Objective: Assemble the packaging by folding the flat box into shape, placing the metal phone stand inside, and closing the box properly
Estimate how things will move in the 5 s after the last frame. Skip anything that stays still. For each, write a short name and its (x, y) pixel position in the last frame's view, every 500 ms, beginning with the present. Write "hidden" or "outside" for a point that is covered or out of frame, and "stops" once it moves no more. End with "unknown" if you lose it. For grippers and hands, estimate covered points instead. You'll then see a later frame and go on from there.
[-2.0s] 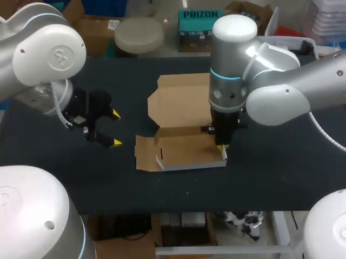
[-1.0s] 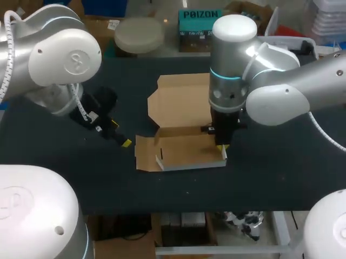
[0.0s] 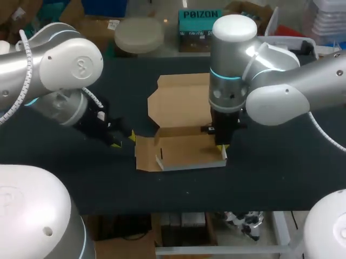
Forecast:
robot's left gripper: (124, 139) (126, 146) (132, 151) (136, 149) (145, 141) (155, 138) (159, 139) (151, 138) (129, 145) (120, 148) (122, 151)

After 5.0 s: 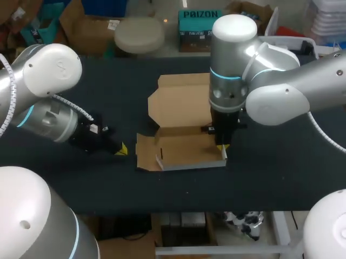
robot's left gripper: (122, 151) (128, 153) (133, 154) (139, 154) (144, 152) (148, 150) (149, 150) (151, 151) (154, 150) (156, 148) (158, 147)

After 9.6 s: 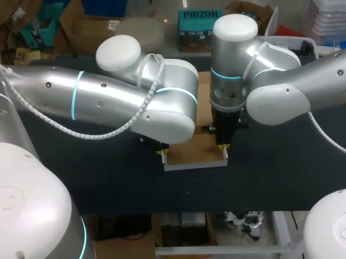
cardboard box: (188, 121) (189, 121) (189, 121) (191, 122) (191, 124) (190, 124) (188, 124) (183, 124) stops
robot's left gripper: (162, 149) (162, 150) (164, 151) (163, 151) (162, 153) (161, 153) (159, 151) (153, 151) stops
robot's right gripper: (225, 146) (225, 146) (225, 143) (232, 138) (245, 135) (244, 134) (247, 130) (257, 131) (265, 134) (265, 131) (272, 142)

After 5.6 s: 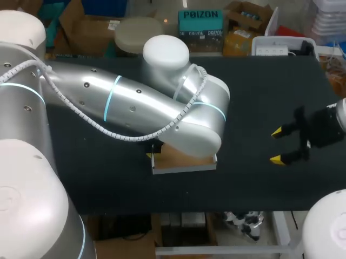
robot's left gripper: (151, 152) (151, 152) (152, 152) (153, 153) (155, 146) (148, 143) (144, 142) (141, 143) (132, 142) (126, 140) (123, 139)
robot's right gripper: (276, 146) (279, 147) (278, 147) (277, 145) (277, 145) (275, 143) (271, 140) (272, 137) (275, 139) (280, 138) (280, 135)

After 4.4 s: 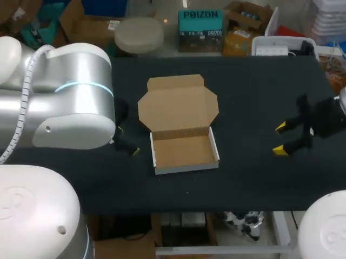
robot's left gripper: (127, 140) (125, 138) (112, 142) (106, 145) (98, 145) (94, 144) (92, 143) (92, 145) (91, 145) (90, 148) (85, 144)
robot's right gripper: (279, 139) (279, 136) (290, 137) (297, 137) (307, 136) (316, 132) (324, 131) stops

